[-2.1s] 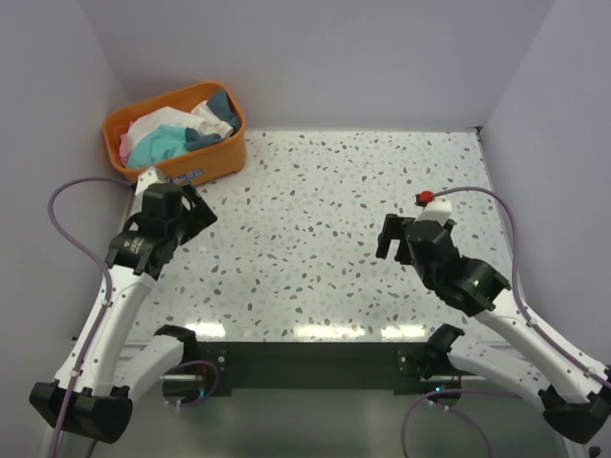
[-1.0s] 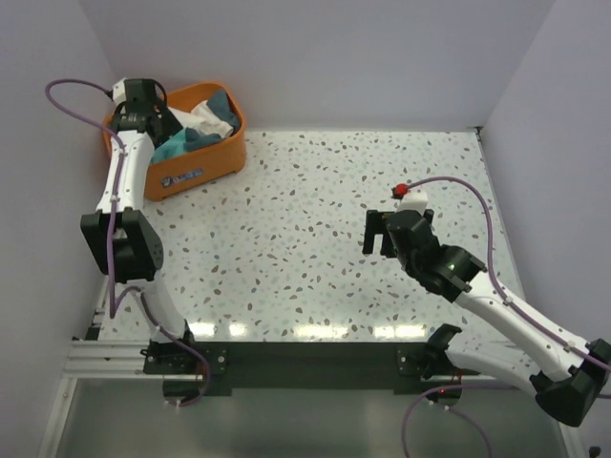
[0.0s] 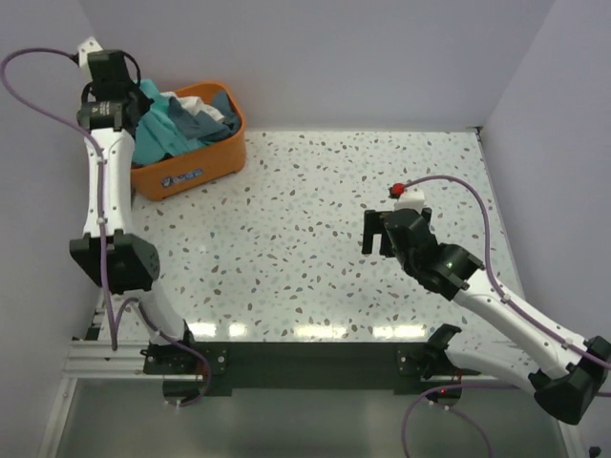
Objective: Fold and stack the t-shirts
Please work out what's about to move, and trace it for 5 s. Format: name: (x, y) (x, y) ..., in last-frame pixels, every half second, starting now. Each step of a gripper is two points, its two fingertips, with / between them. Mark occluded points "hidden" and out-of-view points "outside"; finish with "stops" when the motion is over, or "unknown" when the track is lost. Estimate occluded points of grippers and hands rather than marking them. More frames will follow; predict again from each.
teal t-shirt: (158, 132) (149, 116) (148, 115) (158, 131) (171, 150) (170, 157) (166, 123) (152, 74) (249, 145) (341, 243) (343, 244)
white t-shirt with red print: (181, 113) (170, 108) (165, 115) (163, 128) (161, 141) (153, 146) (158, 143) (157, 142) (151, 144) stops
dark blue-gray t-shirt: (205, 121) (205, 134) (210, 151) (212, 155) (214, 157) (214, 157) (204, 155) (211, 158) stops
robot's left gripper: (138, 103)/(138, 103) (69, 23)/(69, 23) (95, 30)/(96, 30) (132, 94)/(159, 74) (130, 137)/(161, 116) (173, 147)/(179, 144) (137, 89)/(139, 88) (124, 19)/(126, 17) (283, 89)/(285, 88) (248, 237)/(281, 233) (267, 290)/(289, 285)
robot's right gripper: (365, 234)/(402, 231) (365, 236)/(401, 233) (365, 236)/(401, 234) (359, 243)/(395, 239) (353, 243)/(388, 239) (353, 246)/(388, 241) (354, 247)/(389, 242) (351, 245)/(386, 240) (405, 229)/(444, 239) (398, 245)/(436, 250) (370, 255)/(401, 259)

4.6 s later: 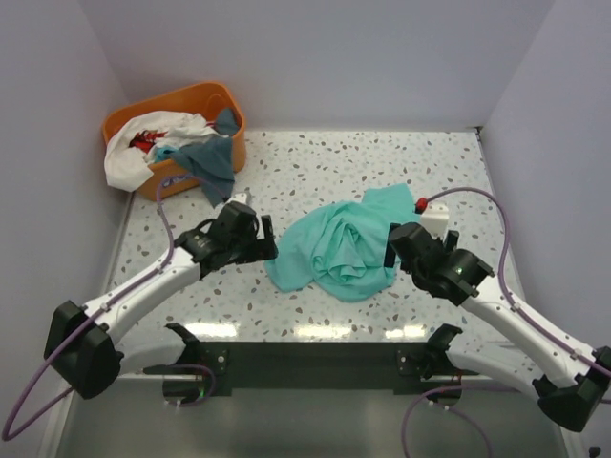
teal t-shirt: (342, 244) (343, 244) (345, 243) (341, 224) (335, 186) (331, 157) (336, 110) (330, 163) (313, 256) (308, 273) (308, 273)
robot's left gripper: (245, 256)/(277, 252) (271, 286)/(291, 281) (282, 272)/(282, 272) (277, 199)/(277, 199) (238, 96)/(238, 96) (217, 85)/(217, 85) (234, 79)/(234, 79) (198, 81)/(198, 81) (236, 192)/(265, 181) (220, 255)/(251, 243) (237, 305)/(255, 298)
robot's right gripper: (394, 251)/(432, 256) (371, 248)/(398, 253) (377, 244)/(378, 245) (414, 179)/(414, 179) (470, 113)/(470, 113) (468, 101)/(468, 101) (450, 66)/(451, 66) (529, 89)/(530, 89) (416, 186)/(436, 189) (400, 222)/(434, 231) (395, 242)/(428, 251)

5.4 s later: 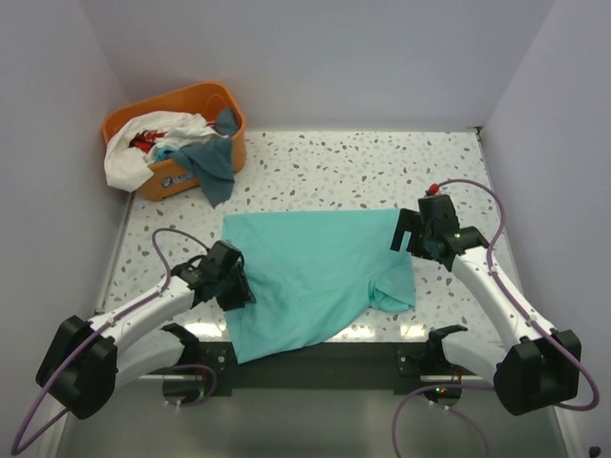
teal t-shirt: (308, 273) (308, 273) (308, 268) (299, 268) (299, 268) (296, 255) (316, 201) (322, 221) (336, 262) (339, 256) (339, 257)
robot's left gripper: (244, 305)/(254, 300) (251, 294)/(251, 294) (240, 258)/(240, 258) (222, 259)/(222, 259) (220, 259)/(220, 259) (219, 212)/(219, 212) (134, 123)/(134, 123) (99, 123)/(99, 123) (228, 174)/(228, 174) (247, 190)/(247, 190) (245, 194)/(245, 194)
robot's right gripper: (396, 245)/(429, 253) (396, 252)/(430, 260) (392, 297)/(424, 307) (389, 307)/(407, 314) (380, 307)/(385, 309) (403, 226)/(404, 226) (492, 114)/(492, 114) (573, 128)/(574, 128) (439, 136)/(439, 136) (403, 165)/(403, 165) (404, 181)/(404, 181)

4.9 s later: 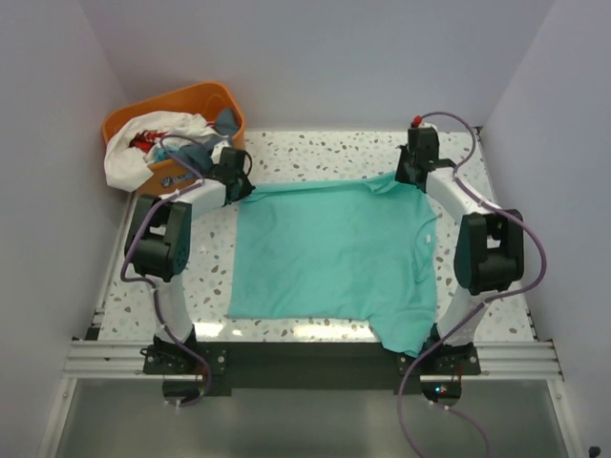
teal t-shirt: (339, 256) (339, 265) (339, 269) (339, 272) (337, 268) (343, 235) stops
robot's left gripper: (246, 190)/(246, 190) (239, 212)/(239, 212) (233, 243)/(246, 235) (228, 218)/(255, 203) (247, 215)/(273, 204) (251, 191)/(277, 180) (246, 201)/(275, 191) (225, 289)/(253, 275) (239, 292)/(255, 282) (250, 284)/(250, 284) (248, 284)/(248, 284)
robot's right gripper: (403, 175)/(403, 176) (412, 219)/(412, 219) (406, 264)/(423, 270) (385, 221)/(414, 233) (378, 220)/(406, 231) (379, 184)/(405, 194) (395, 178)/(425, 190) (409, 262)/(438, 279) (404, 279)/(427, 303) (409, 285)/(429, 307) (409, 294)/(423, 310)

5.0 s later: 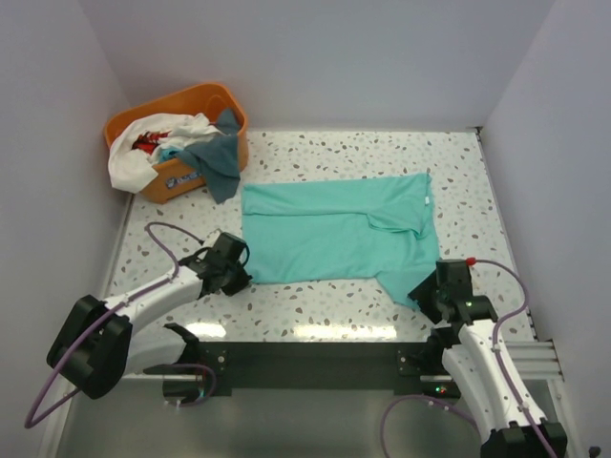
teal t-shirt: (344, 234) (344, 231) (341, 220) (339, 215) (339, 214) (337, 208) (313, 228) (305, 236) (305, 236) (305, 236) (307, 222)
robot's left gripper: (248, 284)/(248, 284) (250, 270)/(250, 270) (243, 242)/(243, 242) (235, 230)/(248, 219) (239, 217)/(266, 201) (263, 240)/(291, 231) (316, 303)/(347, 297) (288, 288)/(321, 282) (236, 331)/(265, 319) (262, 321)/(264, 320) (275, 300)/(275, 300)
robot's right gripper: (410, 296)/(421, 309) (417, 283)/(417, 283) (415, 228)/(415, 228) (404, 199)/(413, 206) (392, 211)/(419, 227) (378, 204)/(405, 215) (312, 169)/(337, 171) (334, 173)/(363, 176) (348, 301)/(377, 303) (335, 316)/(347, 317) (340, 297)/(341, 297)

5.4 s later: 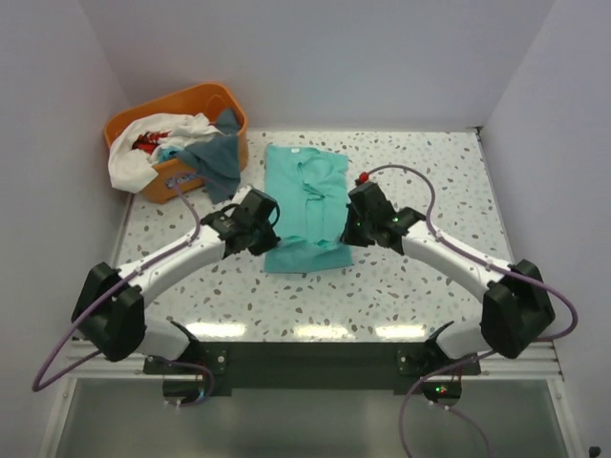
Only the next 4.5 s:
teal t-shirt: (307, 210) (307, 205) (307, 202) (308, 204) (313, 220) (320, 238) (323, 234) (326, 221) stops
robot's left gripper: (276, 245)/(276, 245) (271, 207)/(271, 207) (253, 217)/(281, 206) (254, 256)/(274, 248) (273, 247)/(273, 247) (275, 276)/(275, 276) (276, 226)/(276, 226) (284, 193)/(284, 193) (274, 185)/(303, 179) (251, 231)/(282, 225)
robot's right gripper: (343, 239)/(343, 239) (339, 196)/(340, 196) (332, 203)/(356, 209) (338, 245)/(360, 249) (343, 247)/(344, 247) (367, 274)/(367, 274) (369, 234)/(369, 234) (365, 201)/(365, 202) (356, 181)/(384, 191) (354, 222)/(381, 232)

